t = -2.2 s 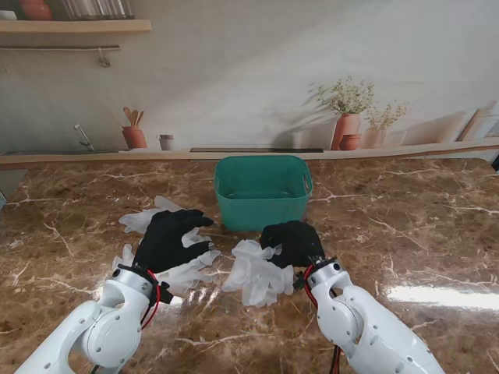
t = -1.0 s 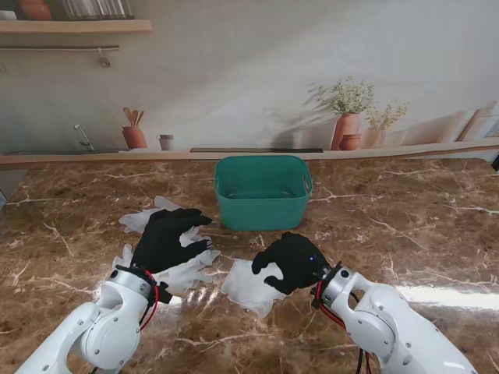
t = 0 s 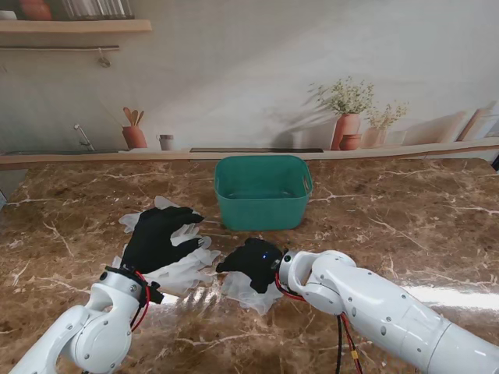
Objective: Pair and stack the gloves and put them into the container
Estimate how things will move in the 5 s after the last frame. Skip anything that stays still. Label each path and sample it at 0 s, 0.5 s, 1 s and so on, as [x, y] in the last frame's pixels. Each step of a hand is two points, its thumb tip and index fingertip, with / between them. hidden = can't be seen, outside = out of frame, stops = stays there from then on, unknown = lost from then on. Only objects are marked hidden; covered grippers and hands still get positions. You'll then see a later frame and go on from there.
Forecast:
translucent white glove: [253, 288] [261, 291] [263, 291] [267, 291] [278, 291] [288, 297] [288, 300] [283, 302] [281, 292] [278, 265] [266, 200]
translucent white glove: [253, 288] [261, 291] [263, 291] [267, 291] [278, 291] [288, 297] [288, 300] [283, 302] [281, 292] [278, 265] [266, 200]
right black robot hand: [251, 285]/[218, 270] [255, 284]/[240, 277] [255, 284]/[240, 277] [259, 283]/[249, 279] [274, 280]/[265, 277] [286, 287]/[282, 278] [280, 304]/[279, 286] [293, 324]/[281, 303] [294, 301]/[285, 296] [288, 272]/[280, 269] [278, 206]/[270, 203]

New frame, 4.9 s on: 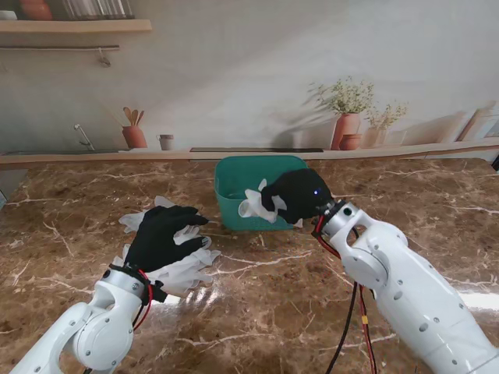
translucent white glove: [267, 205] [265, 175] [264, 171] [262, 189] [260, 196] stops
translucent white glove: [267, 205] [265, 175] [264, 171] [262, 189] [260, 196] stops
left black robot hand: [207, 242]/[207, 222] [203, 240]/[205, 221] [201, 239]/[204, 221] [201, 239]/[202, 220] [200, 237]/[202, 218] [206, 236]/[207, 218] [210, 243]/[213, 226] [190, 246]/[203, 225] [175, 250]/[195, 224] [175, 249]/[180, 234] [186, 235]/[185, 226]
right black robot hand: [279, 212]/[271, 209] [274, 179]/[267, 176] [271, 174]/[264, 170] [270, 183]/[255, 168] [273, 181]/[259, 155] [288, 219]/[278, 187] [297, 263]/[288, 230] [294, 269]/[286, 237] [290, 266]/[284, 236] [288, 267]/[281, 236] [282, 267]/[276, 233]

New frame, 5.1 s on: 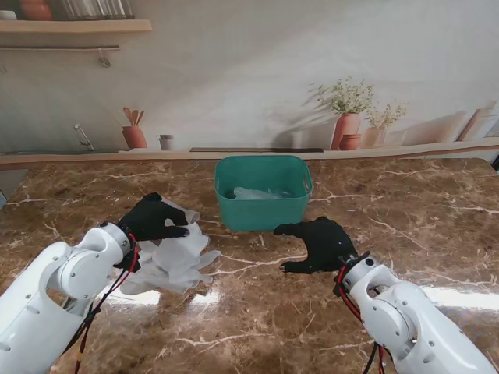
translucent white glove: [176, 250] [198, 252] [219, 257] [227, 261] [228, 263] [228, 265] [237, 269] [261, 286] [259, 280] [249, 283] [246, 316]
left black robot hand: [188, 232]/[186, 224] [209, 230]/[205, 223] [229, 231]/[224, 225] [237, 232]/[233, 226] [238, 232]/[235, 226] [235, 234]/[237, 227] [236, 242]/[241, 231] [233, 257]/[244, 230] [240, 258]/[241, 241] [237, 274]/[232, 257] [235, 288]/[230, 270]
right black robot hand: [281, 267]/[275, 232] [266, 270]/[258, 228] [254, 268]/[240, 229] [249, 271]/[233, 240] [247, 276]/[233, 257] [242, 283]/[232, 276] [243, 271]/[242, 263] [256, 254]/[260, 245] [260, 252]/[265, 243] [265, 273]/[271, 261] [260, 290]/[266, 279]

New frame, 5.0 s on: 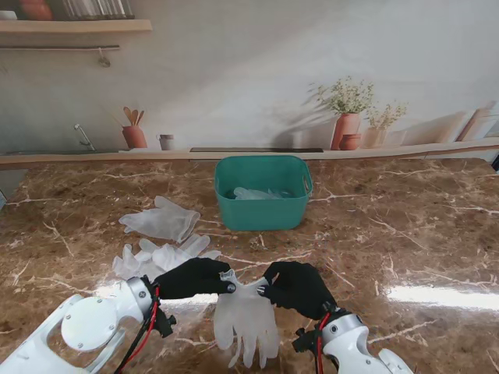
translucent white glove: [246, 316] [256, 290] [258, 284] stops
translucent white glove: [161, 221] [161, 221] [161, 221] [161, 221] [161, 221] [161, 221] [167, 218] [190, 226] [218, 237] [235, 252] [236, 269]
left black robot hand: [235, 288]/[230, 270] [249, 253]/[247, 243] [240, 249]/[245, 233] [195, 236]/[199, 224] [177, 222]/[194, 206] [186, 222]/[204, 206] [192, 207]/[198, 199] [191, 204]/[195, 196] [213, 211]/[217, 203] [229, 226]/[231, 217] [225, 253]/[229, 244]
right black robot hand: [260, 290]/[266, 279] [270, 255]/[274, 247] [278, 253]/[284, 229] [286, 249]/[296, 219] [287, 247]/[297, 217] [289, 247]/[299, 217] [290, 247]/[299, 218] [278, 250]/[286, 219] [251, 271]/[265, 220] [253, 254]/[260, 227] [258, 266]/[263, 251]

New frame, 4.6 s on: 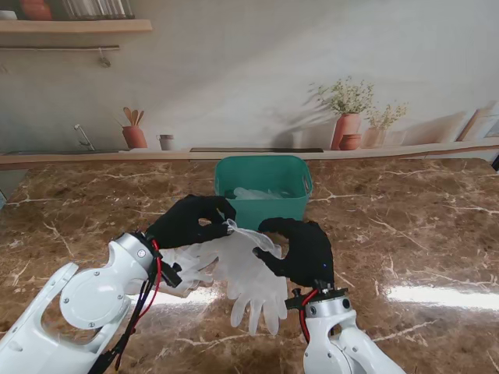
translucent white glove: [238, 254] [236, 272] [241, 312] [250, 307] [252, 300] [254, 292] [254, 291] [254, 291] [254, 291] [254, 288] [256, 278]
left black robot hand: [231, 229]/[233, 220] [224, 258]/[228, 249] [223, 290]/[230, 280] [236, 276]/[240, 267] [240, 265]/[243, 256] [245, 253]/[246, 243] [235, 249]/[237, 230] [223, 249]/[225, 226] [218, 246]/[220, 225] [214, 246]/[215, 225] [211, 244]/[212, 225]
right black robot hand: [254, 250]/[260, 228] [259, 269]/[264, 255] [258, 299]/[263, 284] [260, 276]/[265, 260] [265, 267]/[270, 253] [270, 257]/[276, 245] [271, 259]/[278, 236] [266, 264]/[271, 235] [263, 263]/[268, 244] [258, 258]/[256, 245] [261, 250]/[260, 238]

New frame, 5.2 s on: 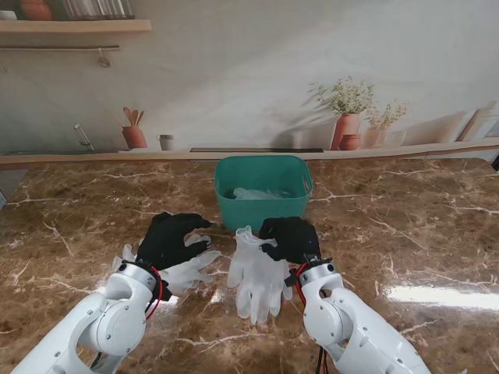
translucent white glove: [260, 273] [257, 290] [256, 294] [256, 295] [256, 295] [257, 290] [258, 284] [257, 281] [255, 278] [255, 259] [260, 216]
translucent white glove: [257, 274] [256, 290] [256, 294] [256, 295] [256, 295] [257, 290] [258, 284] [257, 281] [255, 278] [255, 259] [260, 216]
left black robot hand: [210, 244]/[211, 224] [213, 244]/[214, 223] [213, 242]/[214, 222] [207, 240]/[208, 220] [197, 239]/[197, 219] [194, 240]/[194, 220] [198, 242]/[197, 221] [200, 242]/[201, 222] stops
right black robot hand: [262, 247]/[261, 235] [261, 298]/[257, 288] [260, 309]/[254, 295] [260, 290]/[244, 279] [253, 288]/[221, 274] [248, 279]/[231, 273] [261, 276]/[251, 273] [267, 278]/[258, 274] [267, 280]/[259, 276] [270, 265]/[262, 260] [278, 225]/[267, 219]

